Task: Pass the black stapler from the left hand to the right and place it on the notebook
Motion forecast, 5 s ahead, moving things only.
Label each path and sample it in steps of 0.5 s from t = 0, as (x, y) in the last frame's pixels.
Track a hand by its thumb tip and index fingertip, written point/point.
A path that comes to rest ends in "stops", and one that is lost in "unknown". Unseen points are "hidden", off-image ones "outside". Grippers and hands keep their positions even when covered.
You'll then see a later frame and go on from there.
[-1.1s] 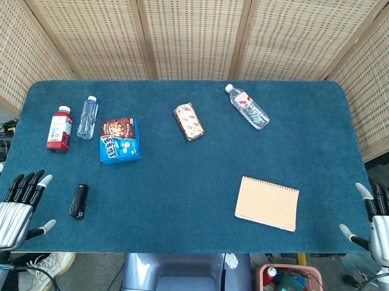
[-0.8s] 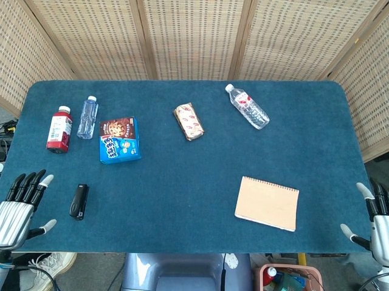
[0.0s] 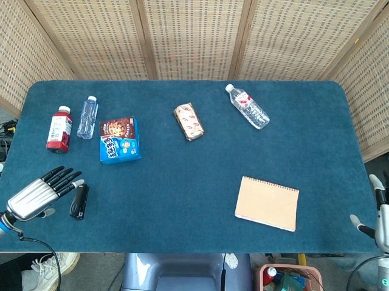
black stapler: (79, 202) (79, 202) (79, 202) (86, 195) (116, 180) (172, 167) (191, 173) (187, 179) stops
left robot hand: (53, 210)/(83, 181) (81, 210)/(101, 197) (82, 207)/(94, 206) (82, 202)/(91, 200) (111, 188)/(121, 186) (167, 174)/(177, 172) (188, 179)/(200, 176) (184, 179)/(204, 173) (158, 166)/(187, 145) (89, 171)/(94, 131) (38, 186)/(21, 140)
right robot hand: (351, 216)/(371, 176) (351, 214)/(371, 175) (354, 214)/(374, 174) (354, 214)/(375, 174) (354, 214)/(376, 175) (358, 215)/(382, 176) (361, 215)/(386, 176) (360, 215)/(385, 176) (354, 215)/(375, 175) (323, 205)/(328, 165) (261, 194)/(240, 163)

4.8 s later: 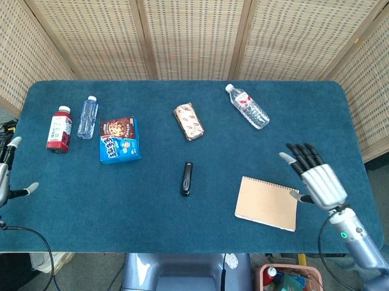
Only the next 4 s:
black stapler: (187, 179) (187, 179) (187, 179) (189, 178) (197, 176) (231, 184) (264, 200) (264, 204) (264, 204)
left robot hand: (38, 184)/(20, 138) (38, 189)/(22, 142) (42, 189)/(29, 143) (45, 188)/(32, 142) (50, 189)/(40, 144) (56, 192)/(48, 147) (60, 195)/(53, 150) stops
right robot hand: (291, 192)/(280, 154) (215, 196)/(180, 178) (199, 187)/(179, 177) (192, 183)/(183, 177) (198, 180)/(190, 174) (230, 189)/(222, 181) (263, 205)/(256, 195) (263, 207)/(257, 196) (267, 207)/(253, 179)

